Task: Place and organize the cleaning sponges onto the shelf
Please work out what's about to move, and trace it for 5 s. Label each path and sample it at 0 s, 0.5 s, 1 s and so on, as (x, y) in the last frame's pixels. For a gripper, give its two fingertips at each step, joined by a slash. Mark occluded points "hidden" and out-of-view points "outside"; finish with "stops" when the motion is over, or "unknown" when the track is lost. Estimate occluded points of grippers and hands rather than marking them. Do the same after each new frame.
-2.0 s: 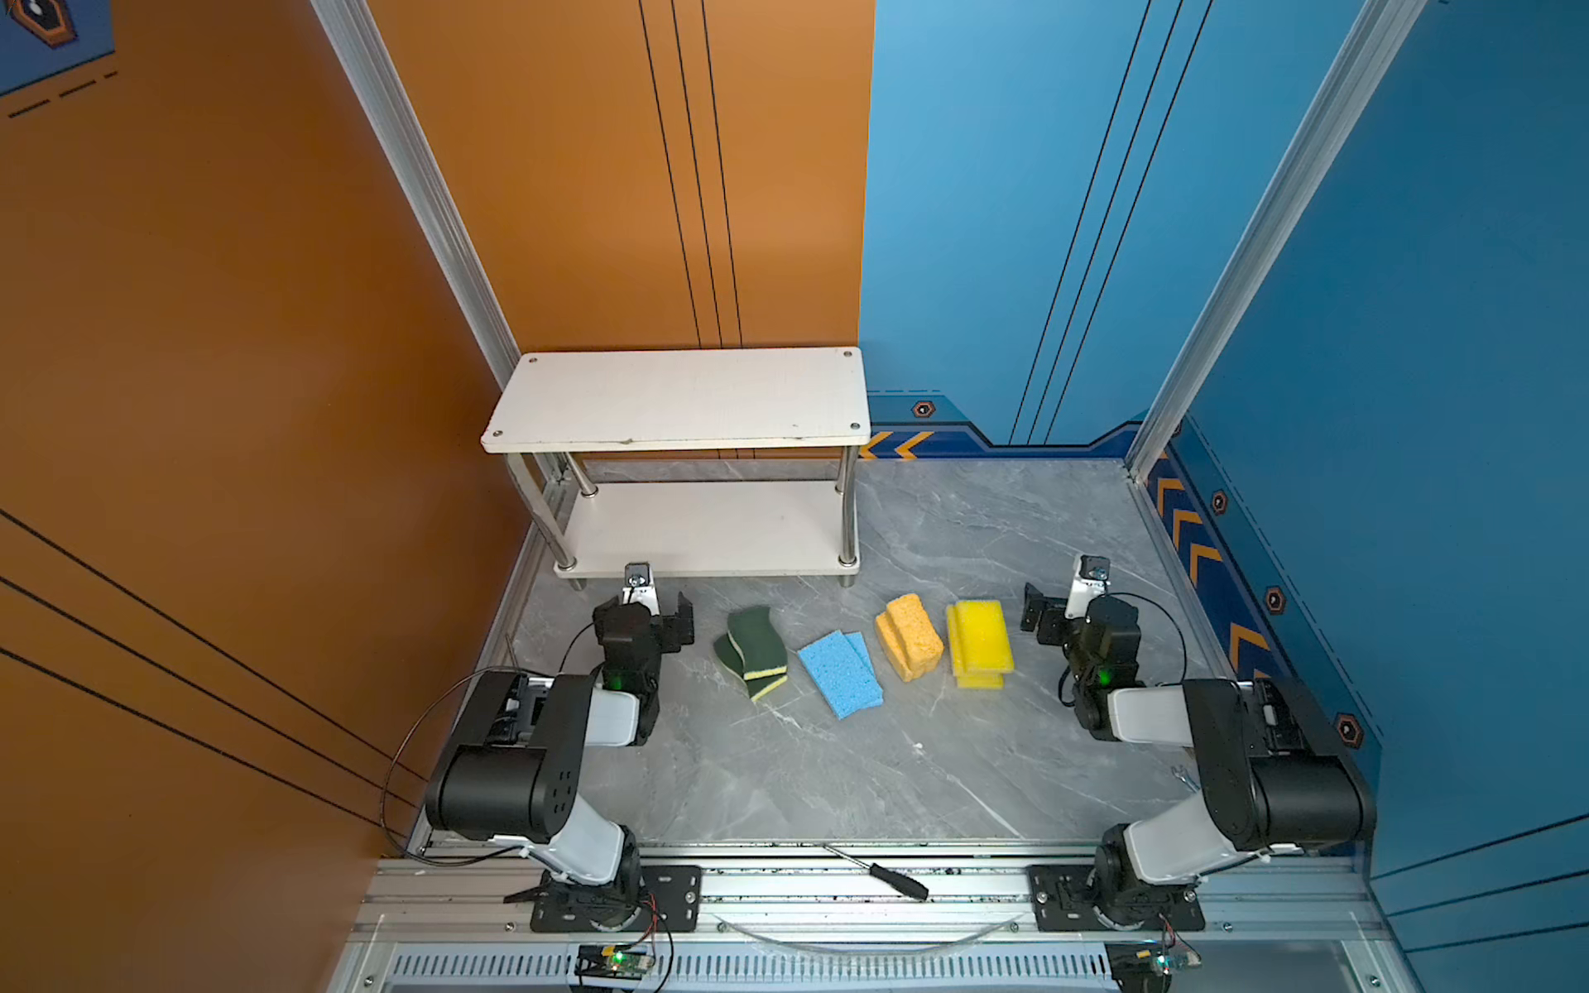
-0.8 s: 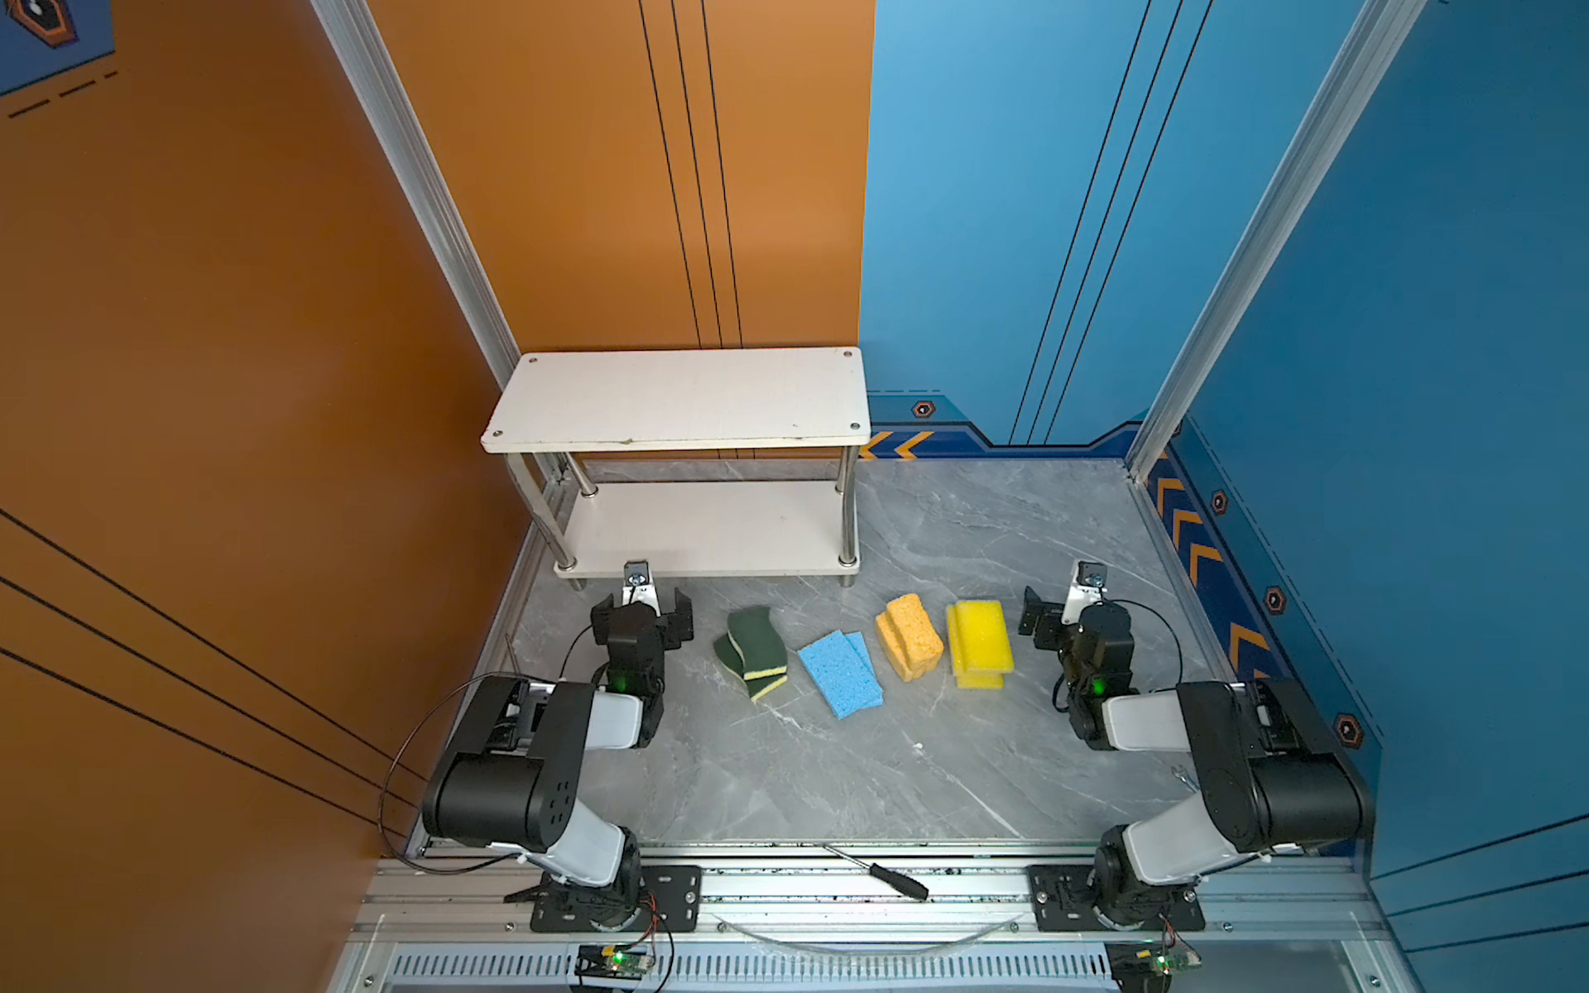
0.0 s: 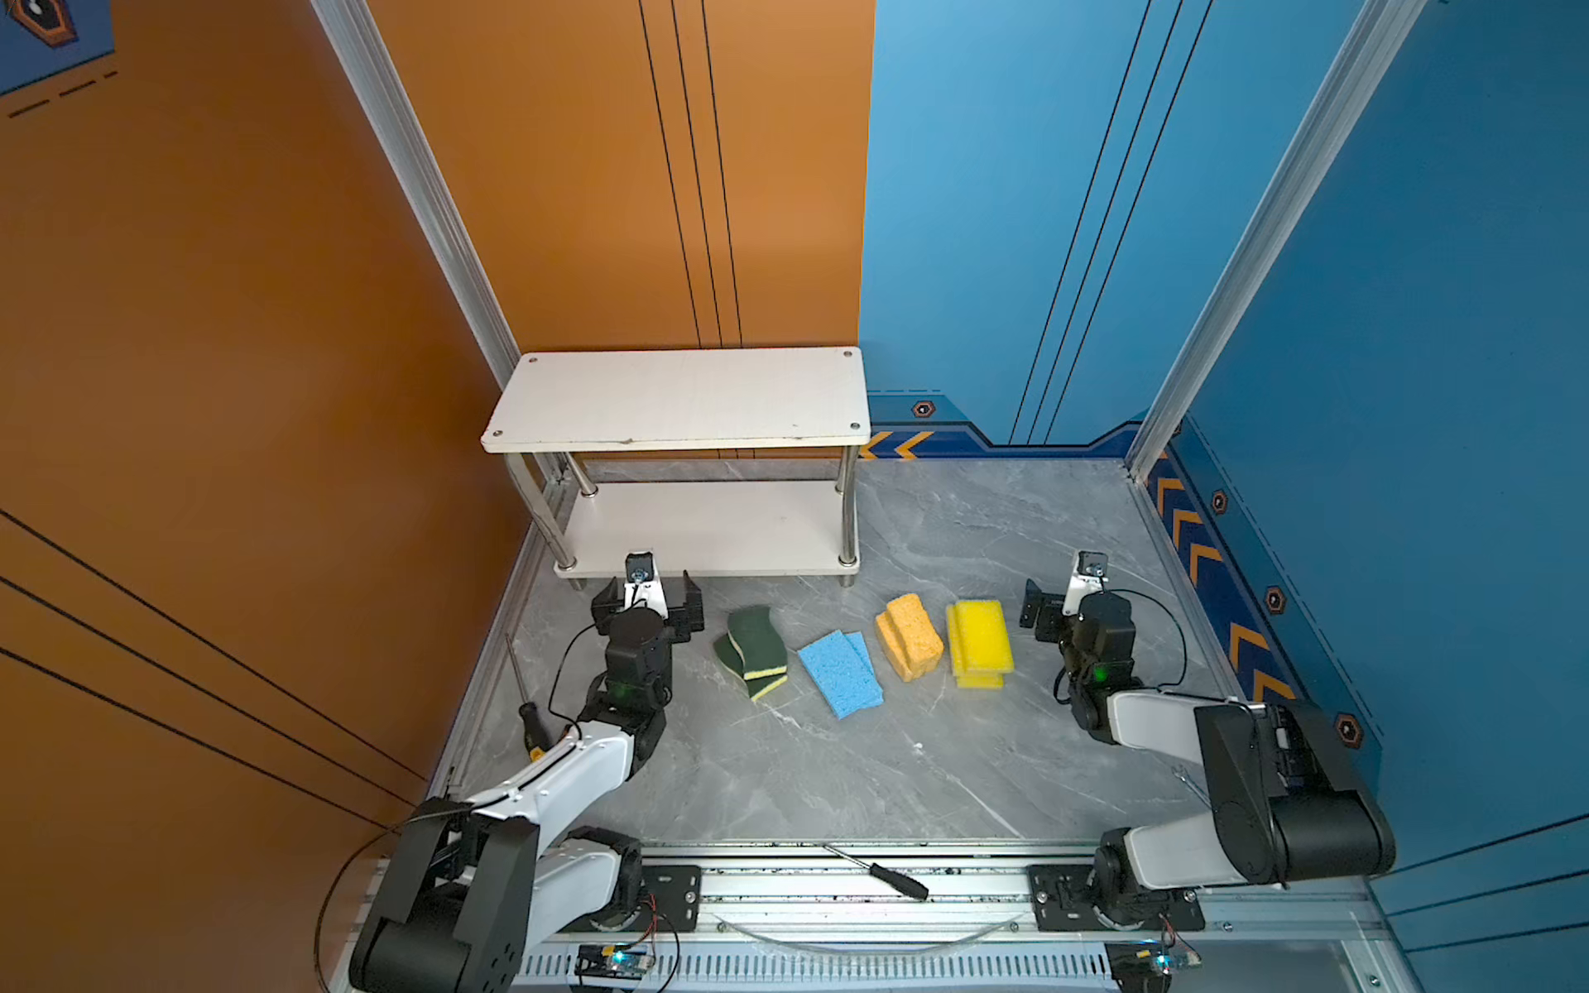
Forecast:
robot's left gripper: (620, 581)/(685, 575) (651, 607)/(716, 595) (698, 638)/(759, 627) (720, 650)/(780, 635) (720, 647)/(779, 627) (718, 646)/(776, 626) (717, 648)/(773, 628) (725, 647)/(779, 627) (732, 657)/(779, 640) stops
robot's right gripper: (1032, 583)/(1095, 590) (1035, 560)/(1100, 566) (983, 567)/(1036, 567) (933, 596)/(977, 589) (922, 603)/(967, 596) (918, 597)/(962, 590) (918, 595)/(961, 589) (915, 595)/(958, 588) (908, 598)/(951, 592) stops

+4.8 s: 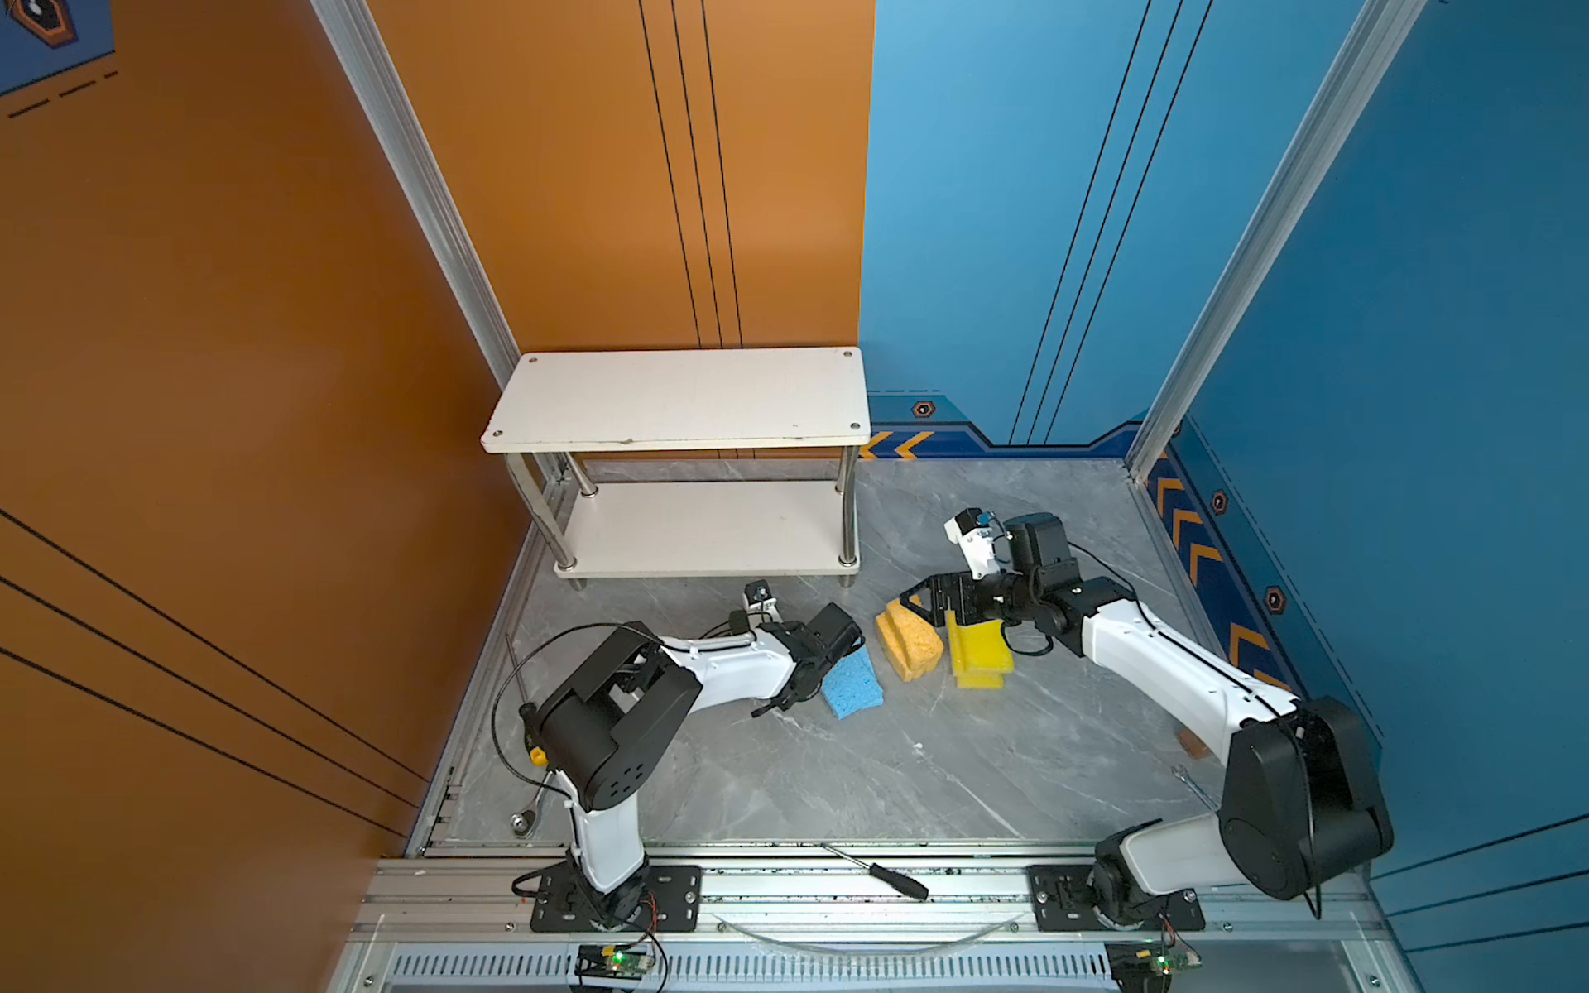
green and yellow scouring sponge: (757, 640) (757, 633) (762, 613) (770, 583) hidden hidden hidden hidden hidden hidden hidden
robot's left gripper: (742, 654)/(774, 643) (745, 647)/(776, 637) (749, 629)/(781, 621) (756, 594)/(788, 589) (773, 550)/(807, 545) (781, 544)/(814, 540) stops

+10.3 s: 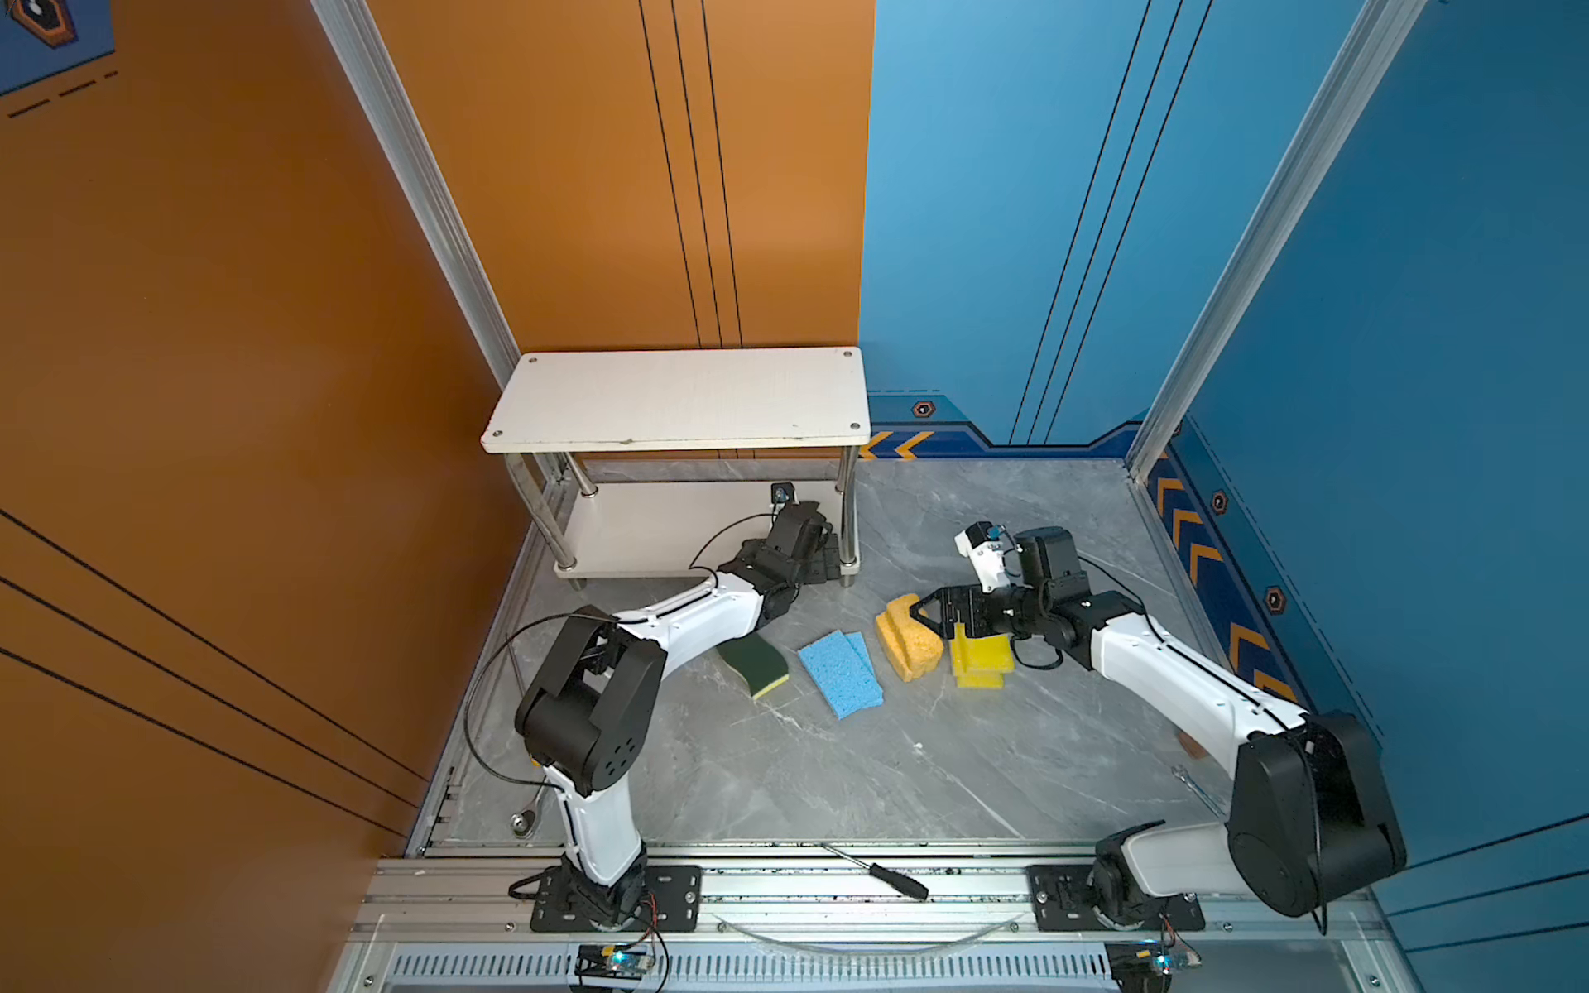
robot's left gripper: (771, 548)/(828, 545) (761, 590)/(819, 582) (741, 671)/(799, 653) (732, 684)/(785, 653) (732, 688)/(782, 657) (736, 682)/(787, 652) (739, 678)/(780, 654) (731, 683)/(769, 665) (739, 681)/(777, 674) (732, 672)/(771, 675) (706, 626)/(746, 626)

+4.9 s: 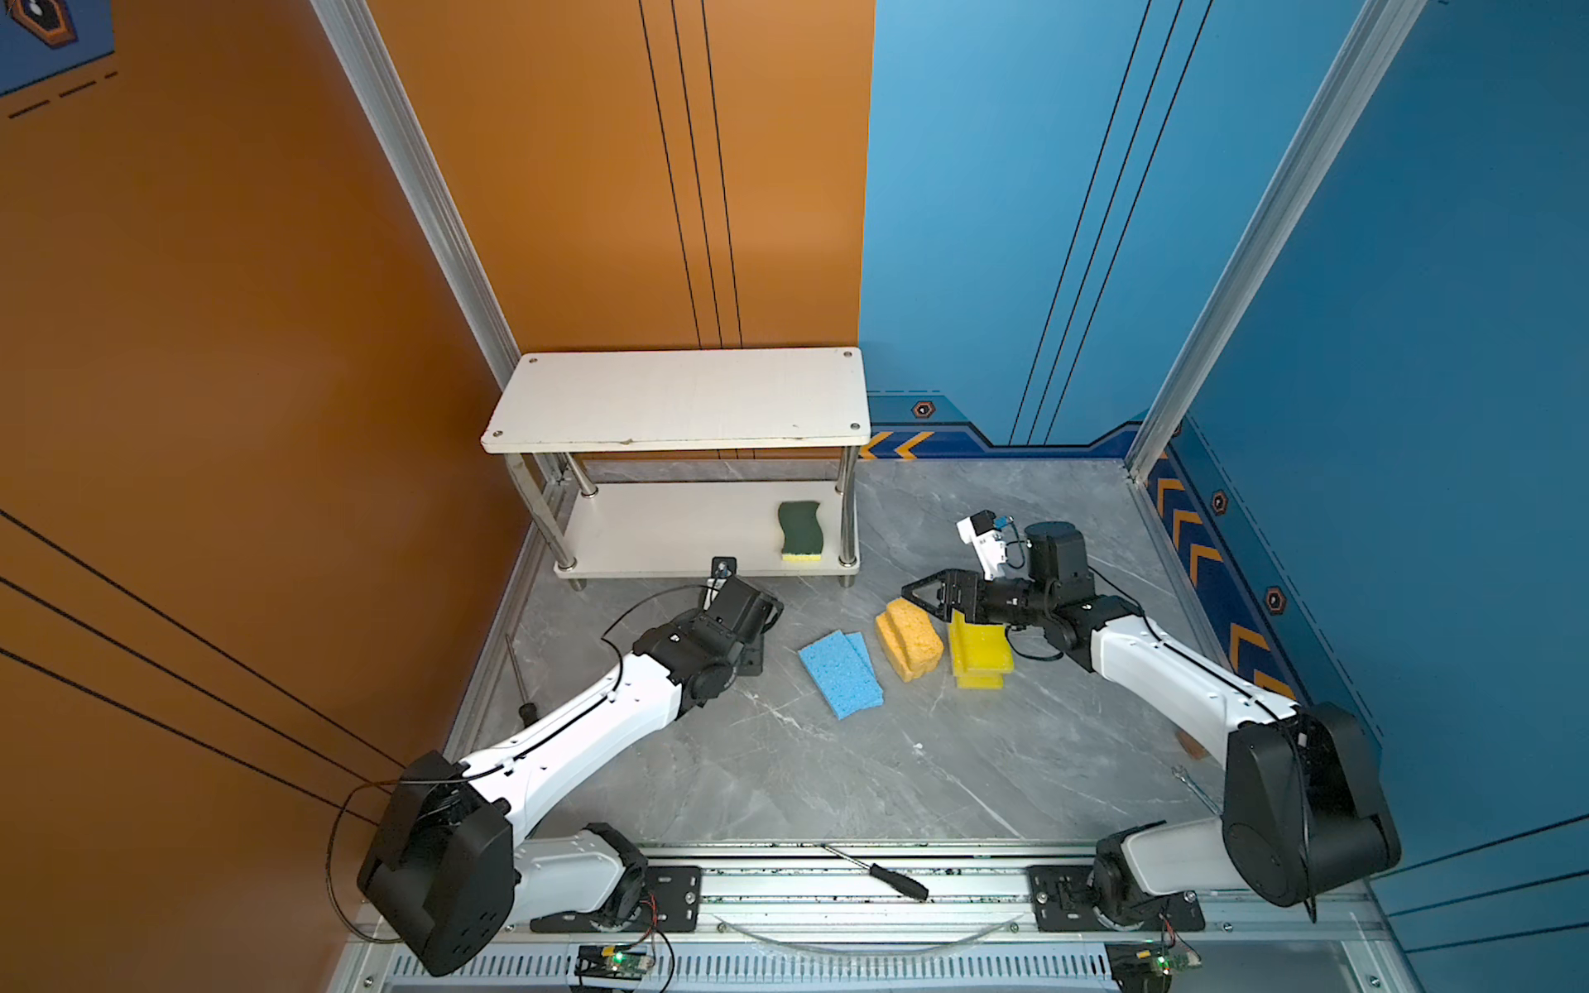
robot's left gripper: (708, 637)/(749, 637) (704, 590)/(743, 591) (721, 562)/(758, 562) (730, 544)/(766, 543) stops

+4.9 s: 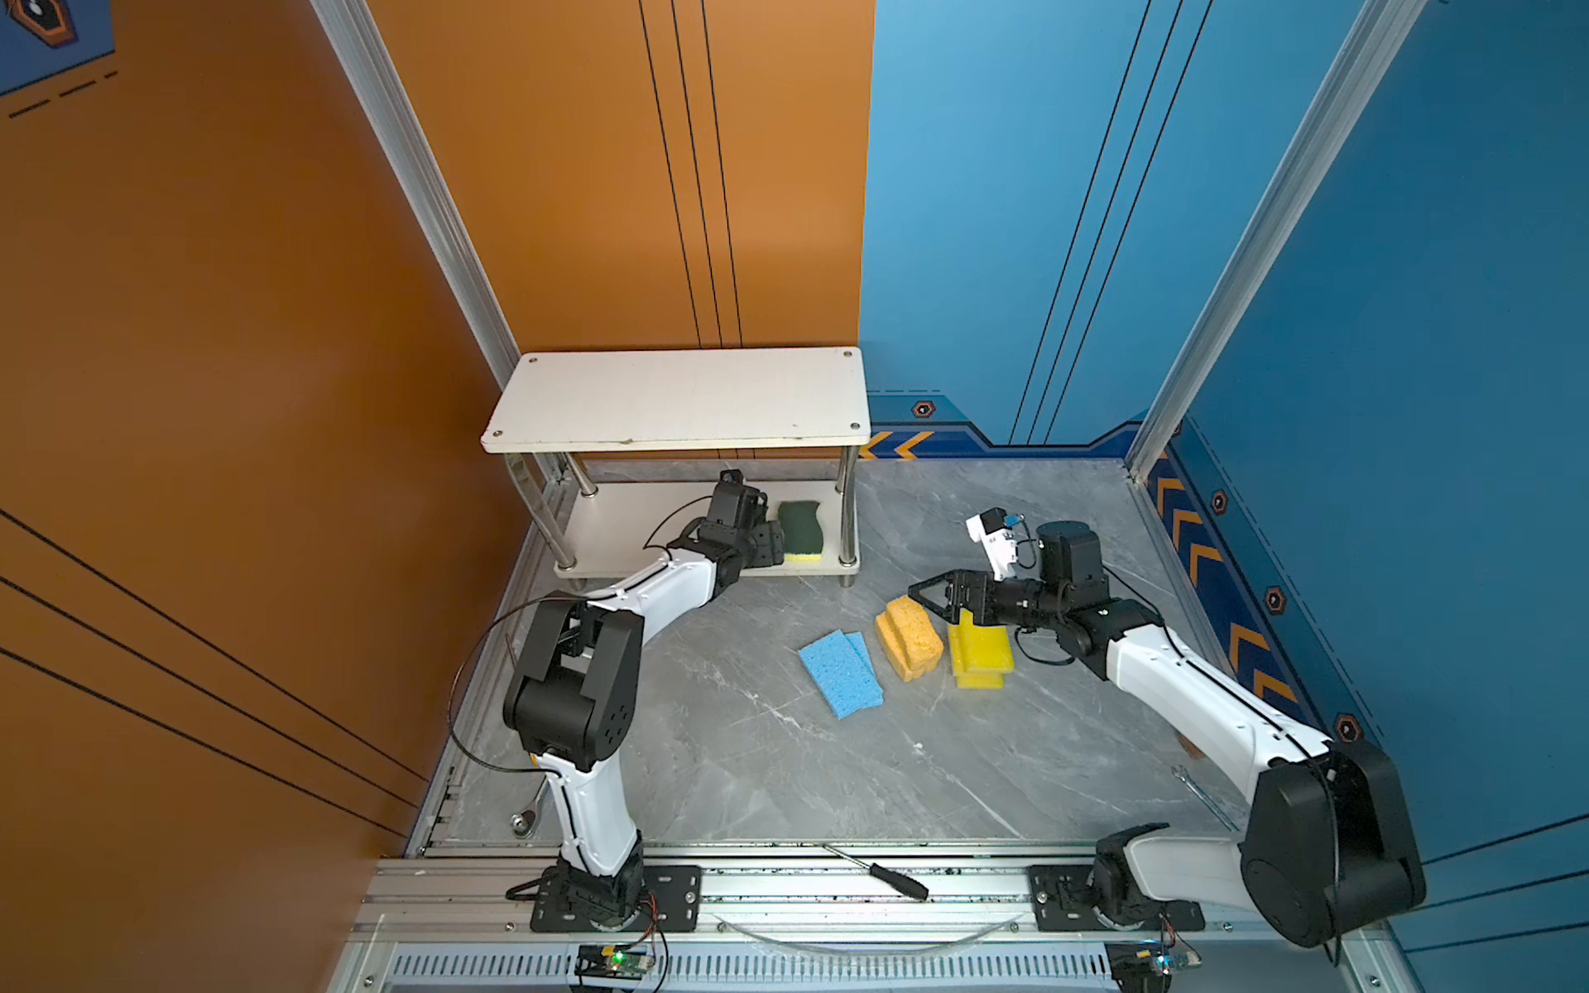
blue sponge: (839, 673) (839, 673) (839, 673) (839, 673) (839, 673) (839, 673) (839, 673) (823, 670) (807, 667) stops
robot's left gripper: (728, 541)/(775, 537) (726, 541)/(778, 537) (723, 550)/(779, 547) (743, 583)/(802, 583) (725, 628)/(785, 623) (710, 637)/(770, 628) (702, 649)/(761, 639) (704, 648)/(763, 638) (702, 651)/(761, 640) (708, 660)/(766, 651) (748, 662)/(805, 663)
robot's right gripper: (912, 591)/(945, 593) (911, 590)/(944, 592) (904, 602)/(941, 599) (880, 636)/(930, 617) (848, 684)/(892, 652) (833, 712)/(877, 684) (832, 710)/(877, 683) (828, 708)/(874, 681) (796, 720)/(835, 692) (796, 709)/(832, 682) (834, 652)/(871, 632)

